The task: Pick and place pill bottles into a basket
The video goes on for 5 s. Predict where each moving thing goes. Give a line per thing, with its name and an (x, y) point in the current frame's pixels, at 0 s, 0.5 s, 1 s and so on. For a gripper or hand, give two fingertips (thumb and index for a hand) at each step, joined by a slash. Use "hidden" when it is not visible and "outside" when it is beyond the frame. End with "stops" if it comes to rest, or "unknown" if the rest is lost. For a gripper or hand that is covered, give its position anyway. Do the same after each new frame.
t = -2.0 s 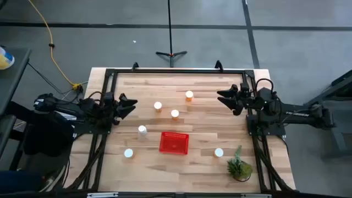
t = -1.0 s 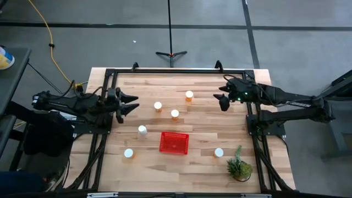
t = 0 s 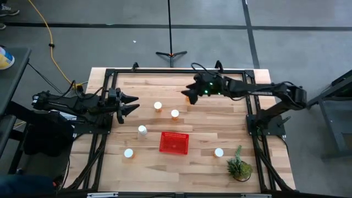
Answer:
hand on the left: outside outside outside outside (15, 191)/(20, 192) (11, 192)/(15, 193) outside (17, 184)/(21, 189) (14, 179)/(21, 183) (12, 175)/(21, 177) (14, 172)/(24, 174)
robot's right gripper: (181, 91)/(186, 86) (180, 88)/(187, 84) (181, 86)/(189, 80) (181, 93)/(188, 87) (184, 96)/(191, 89) (184, 97)/(190, 90) (185, 98)/(191, 91) stops

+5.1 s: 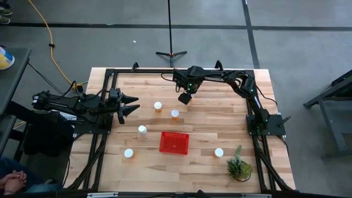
hand on the left: (15, 172)/(24, 174) (17, 170)/(26, 173) (17, 170)/(26, 173) (17, 170)/(26, 173) (17, 170)/(26, 173) (17, 170)/(26, 173) (17, 170)/(26, 173) (17, 170)/(26, 173) (19, 172)/(27, 175) (18, 175)/(25, 179) (11, 179)/(17, 183)
hand on the right: (13, 177)/(20, 175) (15, 175)/(22, 174) (15, 175)/(22, 174) (15, 175)/(22, 174) (15, 175)/(22, 174) (15, 175)/(22, 174) (15, 175)/(22, 174) (15, 175)/(22, 174) (16, 177)/(23, 175) (14, 181)/(21, 179) (8, 186)/(14, 185)
robot's right gripper: (188, 98)/(192, 92) (188, 97)/(192, 93) (192, 99)/(195, 94) (191, 102)/(195, 96) (181, 100)/(184, 94) (181, 118)/(183, 111) (177, 132)/(179, 125) (177, 138)/(179, 131) (178, 138)/(179, 130) (178, 141)/(178, 133) (177, 141)/(177, 134)

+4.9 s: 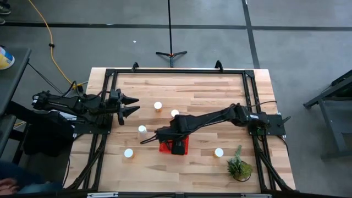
hand on the left: (11, 179)/(17, 183) outside outside (4, 189)/(9, 192) (15, 183)/(22, 186) (21, 185)/(28, 190) (31, 189)/(39, 191) (30, 188)/(38, 190) stops
robot's right gripper: (177, 141)/(178, 133) (170, 142)/(171, 134) (177, 137)/(177, 130) (173, 141)/(172, 133) (168, 142)/(168, 135) (170, 144)/(169, 136) (169, 142)/(169, 135) (170, 142)/(170, 134) (173, 143)/(173, 134) (176, 141)/(175, 132) (177, 142)/(177, 132)

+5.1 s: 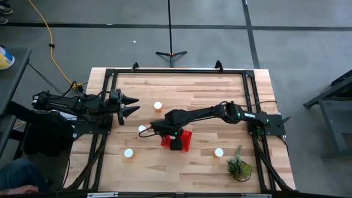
hand on the left: (30, 186)/(38, 189) (30, 186)/(38, 189) (30, 186)/(38, 189) (28, 184)/(37, 188) (26, 183)/(35, 187) (25, 181)/(33, 186) (22, 179)/(31, 184) (23, 179)/(32, 185) (25, 181)/(34, 186) stops
robot's right gripper: (177, 141)/(177, 131) (181, 132)/(182, 121) (175, 113)/(179, 101) (182, 120)/(185, 106) (160, 117)/(160, 106) (200, 119)/(198, 111) (199, 124)/(203, 120) (208, 135)/(218, 129) (210, 151)/(219, 143) (211, 158)/(222, 147) (214, 158)/(223, 148)

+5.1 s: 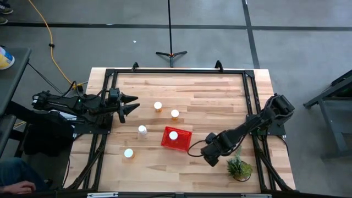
hand on the left: (26, 182)/(35, 187) (26, 182)/(35, 187) (26, 182)/(35, 187) (26, 182)/(35, 187) (26, 182)/(35, 187) (26, 182)/(35, 187) (26, 182)/(35, 187) (26, 181)/(34, 187) (22, 179)/(31, 184) (19, 176)/(28, 181) (22, 178)/(31, 184)
robot's right gripper: (214, 158)/(223, 147) (214, 158)/(223, 148) (214, 158)/(222, 149) (214, 157)/(222, 149) (215, 157)/(221, 150) (216, 157)/(221, 152) (216, 157)/(221, 152) (204, 149)/(209, 144) (188, 138)/(192, 132) (184, 135)/(187, 129) (183, 139)/(186, 133)

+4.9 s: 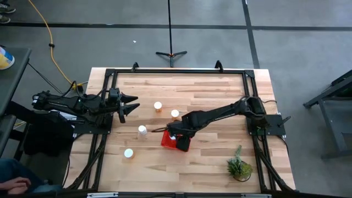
robot's right gripper: (184, 140)/(186, 133) (183, 141)/(186, 135) (183, 142)/(186, 135) (183, 140)/(186, 133) (182, 140)/(186, 132) (174, 133)/(178, 124) (157, 117)/(161, 101) (182, 113)/(189, 103) (171, 106)/(174, 97) (176, 108)/(178, 98) (172, 117)/(173, 106)

